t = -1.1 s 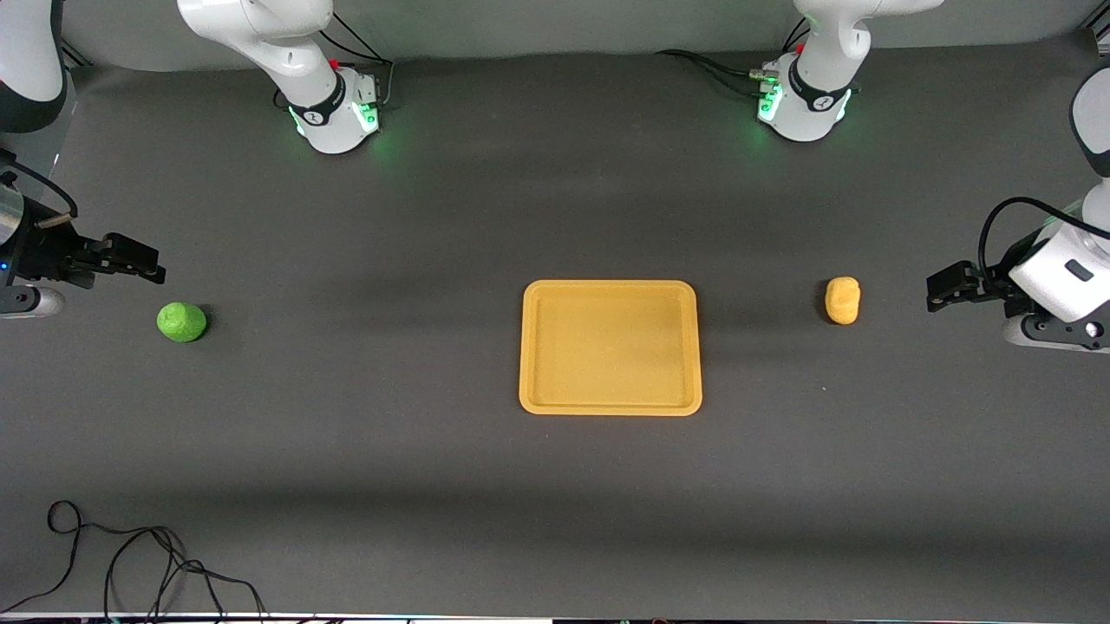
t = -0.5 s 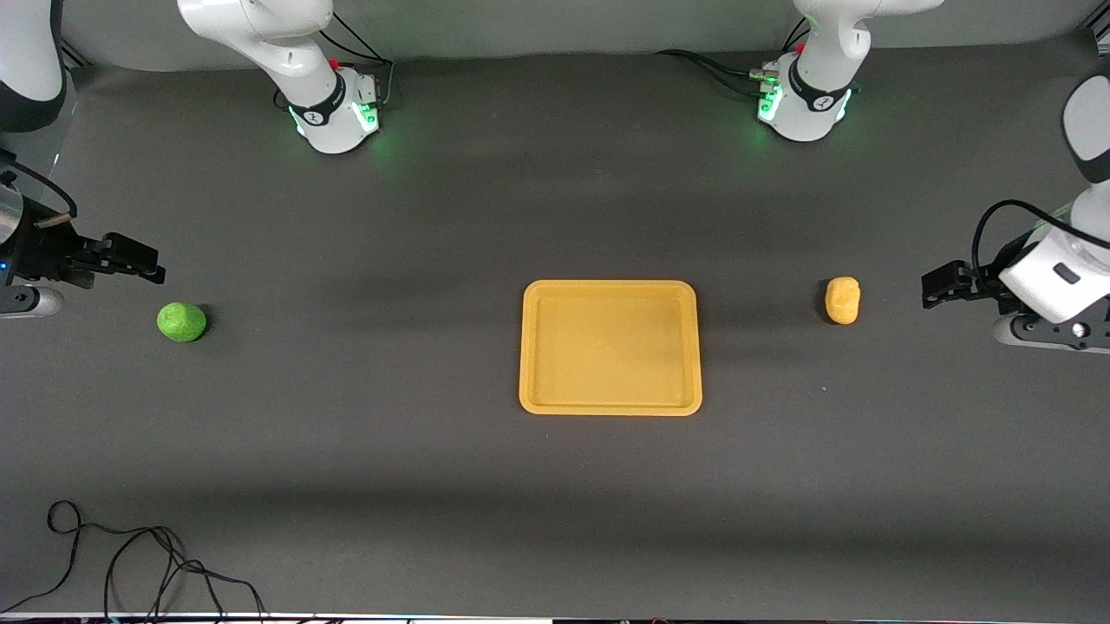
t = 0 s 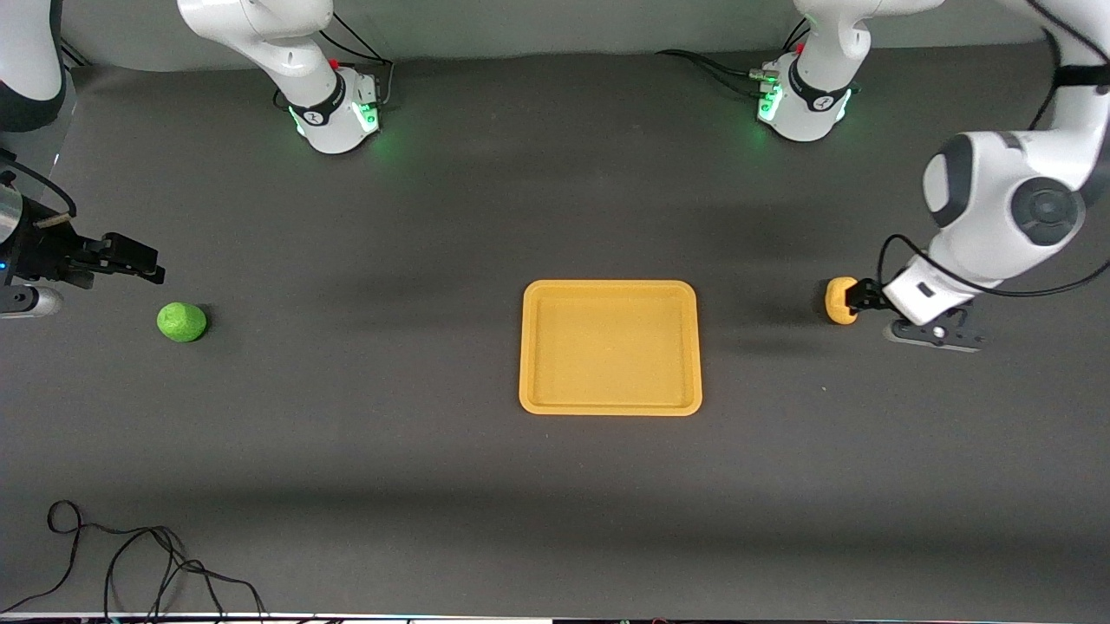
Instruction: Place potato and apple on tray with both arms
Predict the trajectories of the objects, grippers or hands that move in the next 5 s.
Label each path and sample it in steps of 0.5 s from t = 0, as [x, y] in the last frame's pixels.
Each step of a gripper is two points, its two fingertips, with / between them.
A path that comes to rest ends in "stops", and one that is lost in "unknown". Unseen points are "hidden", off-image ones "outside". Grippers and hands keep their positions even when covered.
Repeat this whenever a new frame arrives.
yellow potato: [843, 300] [842, 296] [835, 296] [803, 309] hidden hidden [652, 364] stops
green apple: [180, 321] [180, 321] [180, 321] [180, 321] [180, 321] [180, 321] [180, 326] [152, 337] [98, 316] [224, 290] [437, 281]
robot's left gripper: [854, 310]/[908, 317] [814, 301]/[855, 310] [822, 303]/[843, 308] [775, 335]/[791, 335] [666, 362]/[682, 361] [656, 364]/[692, 362] [653, 371]/[697, 368] [738, 350]/[794, 348] [882, 328]/[948, 331] [932, 309]/[1003, 312] [935, 278]/[1009, 283]
robot's right gripper: [94, 282]/[160, 278] [82, 281]/[146, 278] [11, 275]/[68, 271] [40, 278]/[93, 274] [114, 304]/[158, 298] [146, 322]/[187, 318] [157, 325]/[195, 321] [144, 358]/[174, 350] [57, 328]/[94, 317] [176, 315]/[216, 308] [444, 278]/[483, 283]

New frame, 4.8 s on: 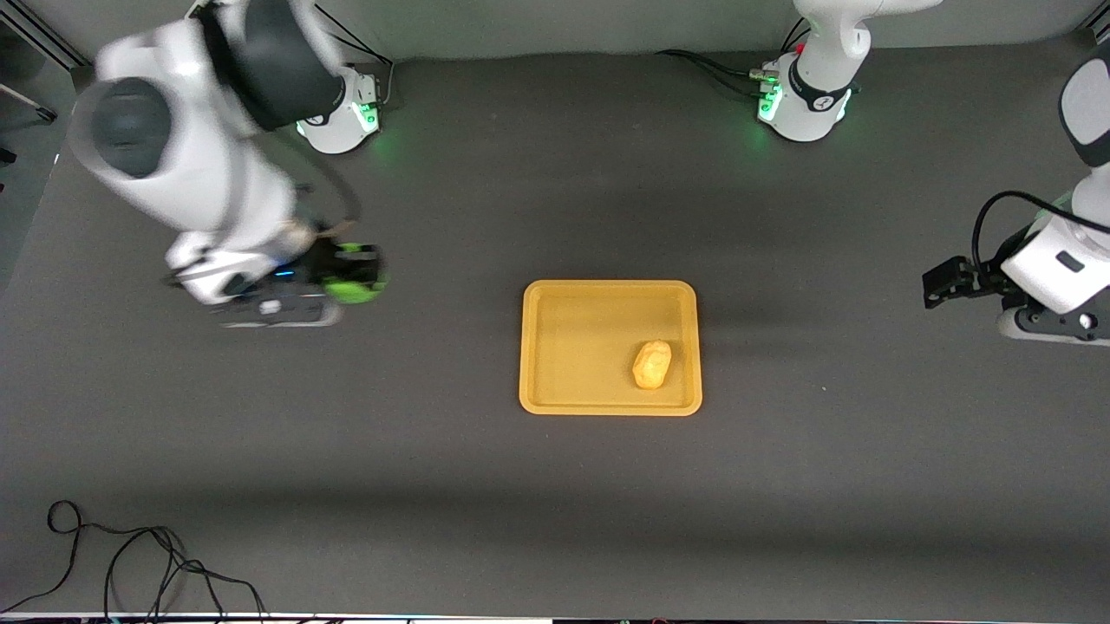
green apple: [352, 274] [544, 290] [586, 330] [583, 351] stops
robot's left gripper: [930, 302]/[1002, 307] [942, 259]/[1018, 264] [935, 264]/[1009, 270] [933, 267]/[1006, 274] [932, 267]/[1005, 275] [940, 268]/[1012, 275] [948, 269]/[1021, 274] [953, 269]/[1027, 275] [948, 271]/[1021, 277] [949, 276]/[1024, 282] [961, 285]/[1037, 291]
robot's right gripper: [329, 286]/[370, 285] [546, 288]/[582, 296] [569, 334]/[600, 342] [560, 358]/[589, 366] [565, 357]/[594, 365] [560, 354]/[605, 366] [511, 337]/[564, 354] [336, 305]/[398, 315] [183, 277]/[243, 282] [108, 280]/[168, 281] [109, 280]/[171, 281]

